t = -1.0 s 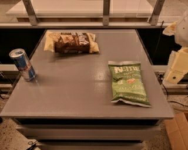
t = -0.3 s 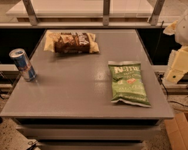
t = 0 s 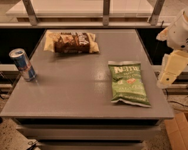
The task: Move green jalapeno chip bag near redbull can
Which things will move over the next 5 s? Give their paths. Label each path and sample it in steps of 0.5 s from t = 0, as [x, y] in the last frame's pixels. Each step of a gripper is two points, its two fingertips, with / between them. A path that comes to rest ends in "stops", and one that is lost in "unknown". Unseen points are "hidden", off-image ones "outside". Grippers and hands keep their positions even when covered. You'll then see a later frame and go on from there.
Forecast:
green jalapeno chip bag: [129, 83] [129, 83] [129, 83] [129, 83] [129, 83] [129, 84] [129, 87] [129, 85] [129, 85] [128, 77] [123, 67]
robot gripper with yellow fingers: [161, 87]/[157, 38] [152, 89]/[148, 45] [145, 93]/[140, 52] [141, 97]/[137, 58] [137, 99]/[133, 62] [133, 99]/[129, 68] [130, 98]/[127, 75] [129, 95]/[127, 81] [130, 95]/[127, 82] [130, 85]/[128, 73] [126, 76]/[124, 65]

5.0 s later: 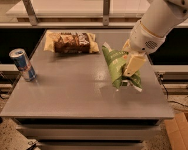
green jalapeno chip bag: [123, 67] [120, 67] [113, 66] [97, 65] [85, 66] [74, 67] [64, 69] [55, 70] [49, 70] [48, 69] [49, 68]
robot gripper with yellow fingers: [126, 76]/[124, 65] [124, 76]/[122, 64] [117, 74]/[115, 63] [100, 73]/[99, 62] [87, 73]/[86, 62] [75, 75]/[75, 64] [64, 77]/[64, 66] [55, 77]/[56, 66] [48, 76]/[49, 66] [48, 75]/[49, 65] [48, 74]/[49, 64]

